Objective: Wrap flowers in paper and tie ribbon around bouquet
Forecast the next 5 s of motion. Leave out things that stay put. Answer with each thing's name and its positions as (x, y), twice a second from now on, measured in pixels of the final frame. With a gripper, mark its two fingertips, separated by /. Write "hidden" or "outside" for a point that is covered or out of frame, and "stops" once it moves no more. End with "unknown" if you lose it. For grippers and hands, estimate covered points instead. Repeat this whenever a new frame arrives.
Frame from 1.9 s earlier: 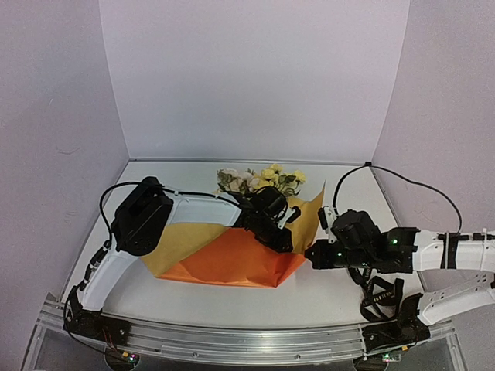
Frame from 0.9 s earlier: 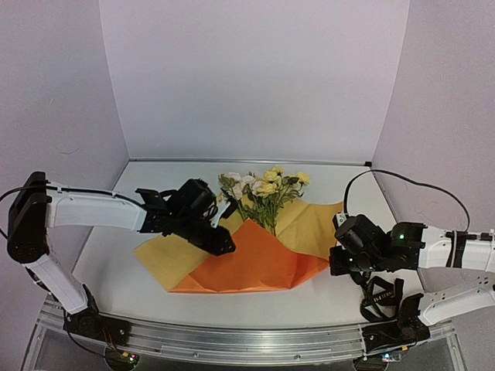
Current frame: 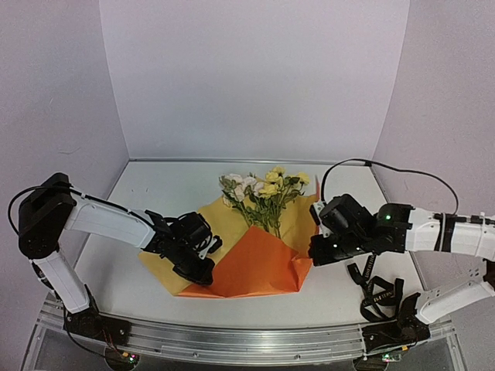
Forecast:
orange and yellow wrapping paper: (236, 251) (225, 250) (224, 249) (223, 249) (222, 248) (223, 247) (223, 247) (222, 245) stops
left gripper: (204, 285)/(213, 282) (204, 281)/(213, 277) (213, 269)/(222, 264) (222, 257)/(232, 250) (231, 247)/(242, 239) (241, 245)/(250, 238) (247, 243)/(252, 239) (242, 246)/(246, 243) (238, 245)/(242, 242) (232, 250)/(236, 247) (226, 240)/(231, 236)
right gripper: (309, 254)/(313, 261) (253, 259)/(258, 263) (251, 259)/(258, 264) (250, 259)/(257, 264) (249, 260)/(257, 265) (254, 262)/(260, 267) (260, 265)/(269, 269) (265, 267)/(273, 271) (266, 277)/(275, 282) stops

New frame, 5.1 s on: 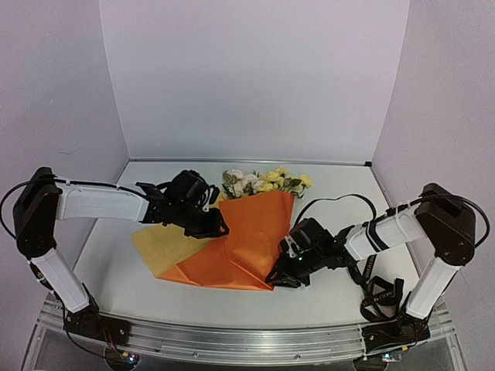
left gripper: (224, 236)/(230, 232) (241, 261)/(247, 257) (235, 273)/(239, 269) (237, 271)/(241, 268) (238, 271)/(242, 268) (238, 270)/(243, 267) (239, 270)/(244, 267) (236, 265)/(241, 262) (229, 251)/(234, 248) (177, 286)/(186, 280) (167, 287)/(177, 280)
right gripper: (265, 281)/(273, 285) (265, 281)/(273, 285) (264, 274)/(273, 280) (261, 256)/(270, 264) (269, 239)/(275, 248) (277, 220)/(282, 228) (286, 198)/(289, 208) (287, 192)/(290, 201) (272, 211)/(278, 217) (248, 255)/(256, 259) (241, 263)/(249, 266)

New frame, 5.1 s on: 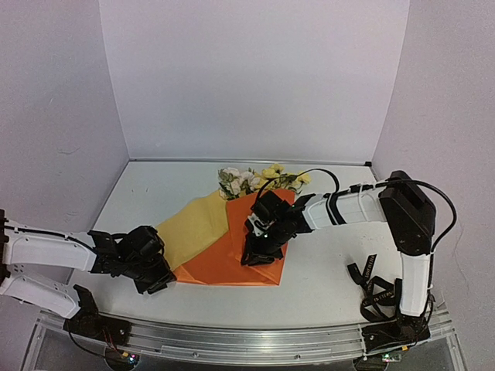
orange and yellow wrapping paper: (220, 241) (221, 240) (222, 240) (222, 240) (222, 240) (221, 240) (223, 240) (227, 236) (234, 233) (240, 231) (244, 230)
left gripper: (167, 287)/(176, 279) (161, 280)/(169, 273) (160, 276)/(165, 271) (155, 254)/(162, 249) (157, 286)/(164, 273) (154, 291)/(163, 270) (160, 287)/(166, 273) (162, 271)/(168, 261) (180, 246)/(186, 239) (211, 246)/(216, 241) (217, 247)/(222, 241)
right gripper: (241, 264)/(248, 266) (239, 265)/(247, 267) (240, 264)/(247, 266) (236, 259)/(244, 262) (234, 258)/(243, 261) (233, 257)/(242, 260) (233, 257)/(242, 260) (232, 257)/(241, 260) (231, 257)/(240, 260) (227, 256)/(236, 259) (229, 251)/(238, 255)

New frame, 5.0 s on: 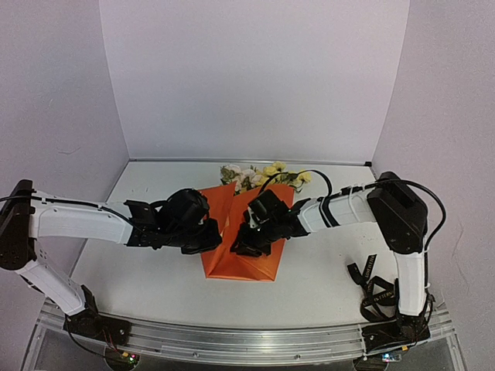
orange and yellow wrapping paper: (244, 230) (240, 230) (239, 230) (234, 231) (229, 232) (230, 230) (227, 233) (228, 233) (230, 233) (234, 231) (237, 230)
left gripper: (217, 247)/(222, 241) (209, 255)/(213, 247) (211, 261)/(216, 249) (212, 265)/(216, 252) (197, 269)/(200, 259) (194, 263)/(196, 252) (194, 266)/(196, 255) (194, 266)/(197, 255) (196, 266)/(198, 255) (197, 264)/(200, 253) (199, 262)/(202, 252)
right gripper: (230, 250)/(238, 254) (226, 259)/(235, 263) (226, 261)/(234, 264) (224, 260)/(233, 264) (223, 261)/(231, 264) (219, 263)/(228, 266) (224, 272)/(232, 275) (213, 274)/(222, 277) stops

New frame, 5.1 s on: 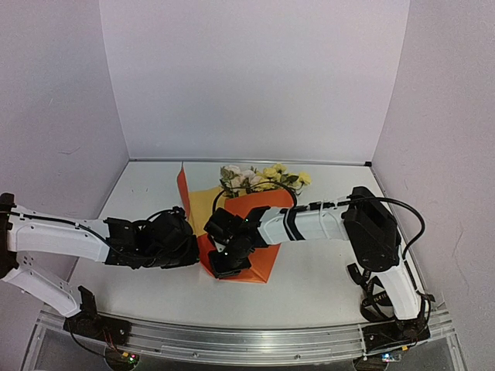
orange and yellow wrapping paper: (237, 230) (237, 231) (241, 225) (248, 226) (254, 227) (258, 228) (258, 228) (259, 228) (262, 228) stops
left gripper: (200, 261)/(202, 251) (199, 261)/(201, 251) (214, 257)/(219, 244) (233, 260)/(238, 248) (251, 263)/(258, 254) (262, 265)/(270, 258) (263, 265)/(272, 258) (260, 262)/(268, 257) (252, 256)/(259, 252) (246, 254)/(253, 251) (246, 260)/(252, 257)
right gripper: (213, 275)/(220, 278) (215, 279)/(224, 280) (264, 260)/(272, 262) (277, 257)/(287, 260) (284, 256)/(297, 260) (287, 248)/(302, 253) (285, 227)/(298, 231) (286, 218)/(297, 222) (289, 224)/(300, 228) (291, 228)/(301, 233) (290, 229)/(302, 234)

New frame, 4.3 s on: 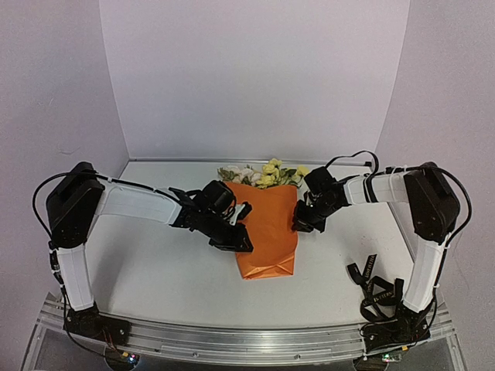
left gripper: (247, 252)/(254, 249) (246, 257)/(253, 254) (246, 263)/(252, 260) (245, 267)/(252, 263) (246, 267)/(253, 263) (255, 269)/(262, 267) (259, 268)/(266, 265) (254, 262)/(260, 259) (249, 254)/(255, 250) (243, 240)/(249, 236) (237, 226)/(243, 221)
right gripper: (292, 228)/(301, 232) (291, 229)/(302, 234) (290, 230)/(303, 235) (289, 236)/(302, 242) (287, 254)/(296, 257) (289, 261)/(295, 264) stops

